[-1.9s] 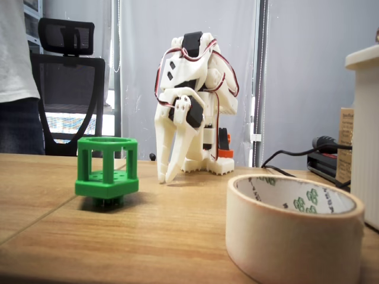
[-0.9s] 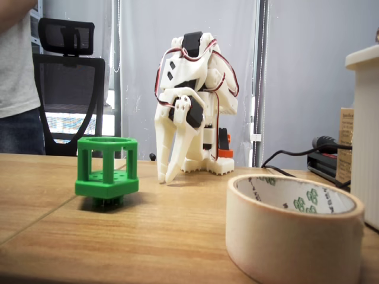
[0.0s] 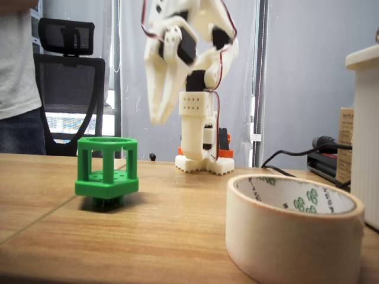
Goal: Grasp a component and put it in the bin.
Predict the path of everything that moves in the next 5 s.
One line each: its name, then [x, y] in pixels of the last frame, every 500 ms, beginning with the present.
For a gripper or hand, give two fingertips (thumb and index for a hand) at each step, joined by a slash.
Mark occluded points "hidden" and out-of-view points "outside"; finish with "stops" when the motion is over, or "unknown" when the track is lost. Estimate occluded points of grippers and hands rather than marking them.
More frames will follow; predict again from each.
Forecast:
green hexagonal plastic component: [107, 172] [107, 172] [107, 172] [107, 172] [107, 172] [107, 172] [107, 172] [107, 172] [108, 164] [112, 117] [198, 43]
white robot gripper: [153, 124]/[161, 123] [132, 101]/[140, 100] [110, 79]/[118, 77] [103, 85]/[112, 84] [92, 102]/[101, 101] [93, 130]/[102, 132] [95, 152]/[105, 155] [87, 152]/[96, 155] [85, 140]/[93, 143] [88, 93]/[97, 96] [165, 17]/[181, 17]

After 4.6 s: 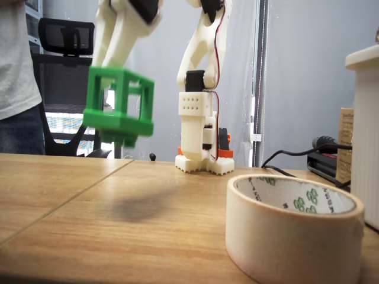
green hexagonal plastic component: [120, 106] [218, 27] [250, 90] [275, 138] [294, 158] [300, 170] [295, 187] [293, 194] stops
white robot gripper: [95, 83]/[104, 85] [183, 0]/[200, 0] [207, 72]/[223, 70] [226, 120]/[244, 117] [239, 138]/[260, 135] [244, 141]/[266, 140] [240, 142]/[266, 142] [238, 104]/[268, 96] [220, 72]/[247, 63] [191, 70]/[213, 65] [168, 100]/[187, 103]

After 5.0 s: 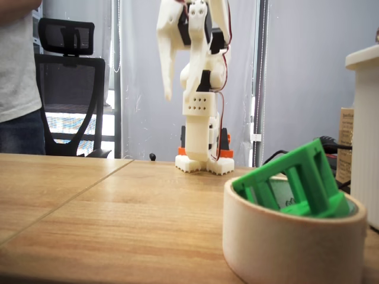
white robot gripper: [168, 100]/[187, 103] [136, 110]/[155, 114] [133, 136]/[149, 142] [137, 161]/[150, 167] [146, 175]/[156, 179] stops
human hand: outside outside outside outside outside outside outside [1, 99]/[6, 108] [8, 130]/[24, 148] stops

